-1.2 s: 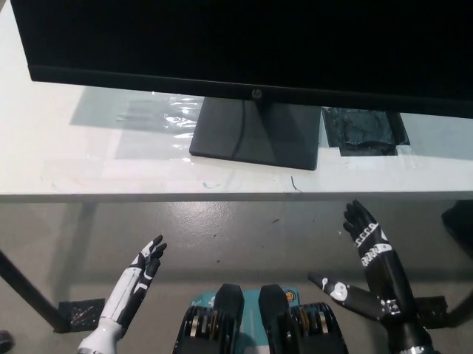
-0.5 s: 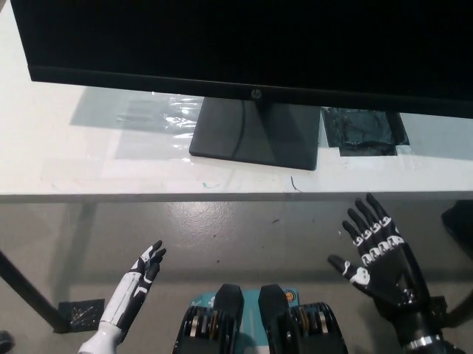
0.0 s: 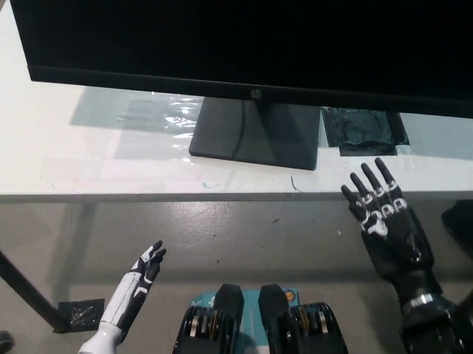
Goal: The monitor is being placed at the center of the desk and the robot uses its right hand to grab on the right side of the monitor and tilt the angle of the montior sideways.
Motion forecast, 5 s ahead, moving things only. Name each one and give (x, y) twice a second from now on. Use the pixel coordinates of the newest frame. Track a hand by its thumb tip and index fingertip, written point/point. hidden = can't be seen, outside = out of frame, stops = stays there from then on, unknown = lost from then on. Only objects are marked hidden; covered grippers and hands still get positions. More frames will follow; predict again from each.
black HP monitor with stand: (251, 59) (251, 59) (251, 59) (251, 59) (251, 59) (251, 59) (250, 58) (247, 56) (247, 54) (248, 51) (249, 49)
right robot hand: (351, 206)/(343, 187) (371, 149)/(373, 130) (361, 148)/(344, 145) (361, 153)/(358, 138) (392, 96)/(380, 106) (389, 84)/(377, 100) (379, 82)/(367, 97) (372, 77)/(361, 93) (371, 72)/(360, 88) (372, 61)/(360, 83) (372, 57)/(361, 80)

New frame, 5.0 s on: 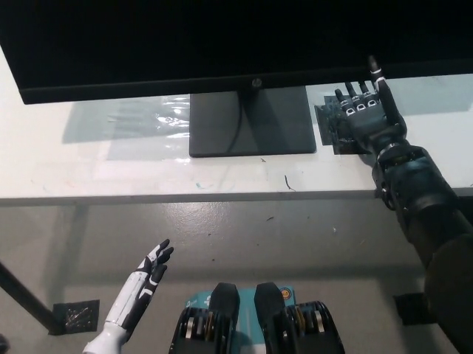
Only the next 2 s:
right robot hand: (372, 57)/(361, 80) (371, 74)/(372, 81) (406, 146)/(424, 132) (416, 229)/(410, 197) (371, 269)/(387, 232)

